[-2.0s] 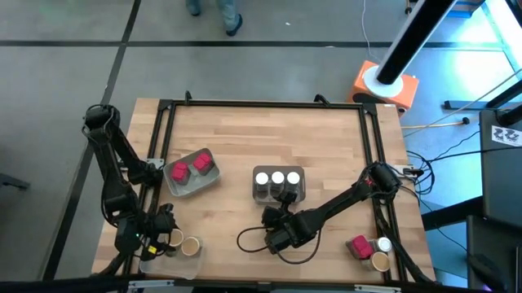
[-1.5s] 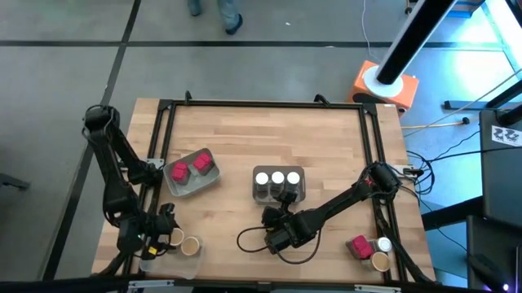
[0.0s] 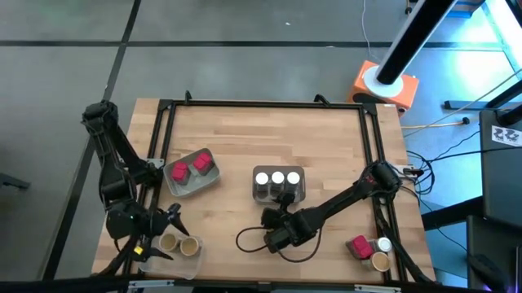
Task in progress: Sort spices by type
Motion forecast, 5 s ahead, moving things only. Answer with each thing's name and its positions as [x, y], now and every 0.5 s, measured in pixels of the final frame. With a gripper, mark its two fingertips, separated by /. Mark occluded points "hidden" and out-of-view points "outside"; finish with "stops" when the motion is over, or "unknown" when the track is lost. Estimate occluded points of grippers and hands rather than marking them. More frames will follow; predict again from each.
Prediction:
red-lidded spice tin: [359, 247] [359, 247] [359, 247] [359, 247] [359, 247] [359, 247] [358, 247] [358, 247] [347, 246] [311, 235] [294, 225]
robot's left gripper: [190, 236]/[175, 259] [209, 209]/[203, 232] [223, 184]/[221, 208] stops
robot's right gripper: [267, 219]/[273, 201] [297, 211]/[306, 192] [328, 228]/[341, 211] [351, 243]/[366, 227] [352, 248]/[368, 233] [353, 248]/[368, 233] [351, 251]/[365, 237] [355, 248]/[364, 240] [340, 249]/[348, 240] [302, 237]/[309, 228] [282, 229]/[287, 219]

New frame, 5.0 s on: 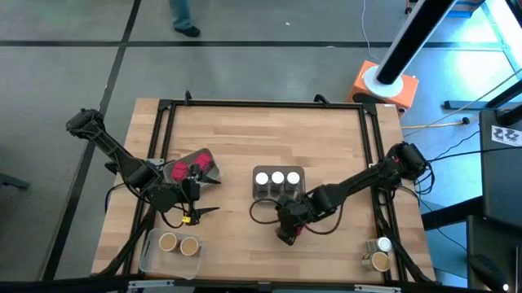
red-lidded spice tin: [294, 225] [280, 223] [275, 220] [280, 216] hidden [281, 213] stops
robot's left gripper: [221, 183]/[220, 206] [221, 183]/[220, 206] [222, 183]/[221, 206] [222, 182]/[222, 205] [223, 182]/[222, 205] [227, 179]/[228, 202] [256, 191]/[254, 213] [276, 198]/[275, 219] [281, 203]/[279, 224] [284, 204]/[282, 224] [283, 209]/[282, 220]
robot's right gripper: [282, 229]/[287, 219] [273, 225]/[276, 215] [273, 226]/[275, 215] [280, 220]/[283, 209] [273, 222]/[276, 207] [278, 221]/[282, 203] [300, 201]/[308, 184] [301, 185]/[313, 170] stops

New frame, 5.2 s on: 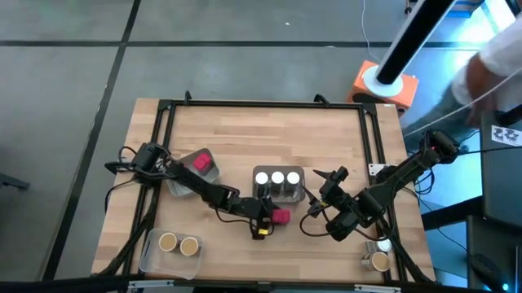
red-lidded spice tin: [281, 216] [273, 215] [236, 200] [207, 179] [202, 171] stops
robot's left gripper: [282, 210]/[281, 222] [277, 210]/[276, 222] [240, 195]/[241, 208] [207, 172]/[211, 184] [202, 165]/[208, 174] [204, 166]/[209, 175] [203, 166]/[209, 174] [204, 164]/[212, 177] [208, 175]/[213, 191] [208, 183]/[213, 199] [209, 183]/[213, 199]
robot's right gripper: [302, 186]/[313, 171] [302, 186]/[313, 172] [302, 186]/[313, 172] [302, 186]/[313, 171] [302, 186]/[313, 171] [302, 186]/[313, 171] [302, 186]/[313, 171] [300, 188]/[311, 174] [299, 192]/[309, 177] [313, 211]/[322, 195] [358, 234]/[369, 227]

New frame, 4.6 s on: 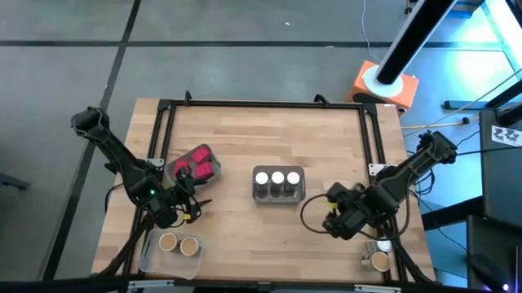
robot's right gripper: [326, 217]/[336, 204] [366, 239]/[375, 233] [387, 246]/[388, 245] [385, 244]/[385, 244] [382, 244]/[382, 244] [379, 243]/[379, 242] [382, 243]/[383, 243] [376, 241]/[376, 241] [358, 229]/[359, 229] [357, 237]/[359, 236] [357, 242]/[369, 231]

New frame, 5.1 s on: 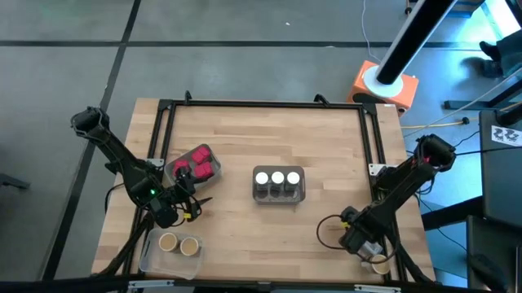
silver-lidded spice jar: [372, 246] hidden hidden hidden hidden [284, 195] [287, 193] [289, 192] stops
robot's right gripper: [356, 242]/[369, 231] [357, 238]/[365, 230] [346, 235]/[352, 227] [308, 214]/[313, 204] [283, 197]/[287, 186] [280, 195]/[284, 185] [284, 194]/[288, 184] [284, 198]/[291, 182] [290, 211]/[296, 193] [287, 218]/[292, 200] [284, 218]/[291, 197]

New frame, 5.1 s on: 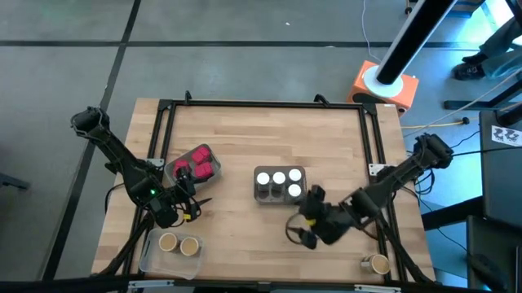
robot's right gripper: [286, 225]/[293, 202] [331, 259]/[337, 237] [368, 266]/[378, 245] [376, 273]/[386, 252] [373, 272]/[385, 252] [371, 273]/[383, 254] [376, 269]/[385, 255] [360, 263]/[368, 248] [340, 252]/[347, 237] [325, 246]/[333, 232] [322, 245]/[331, 230]

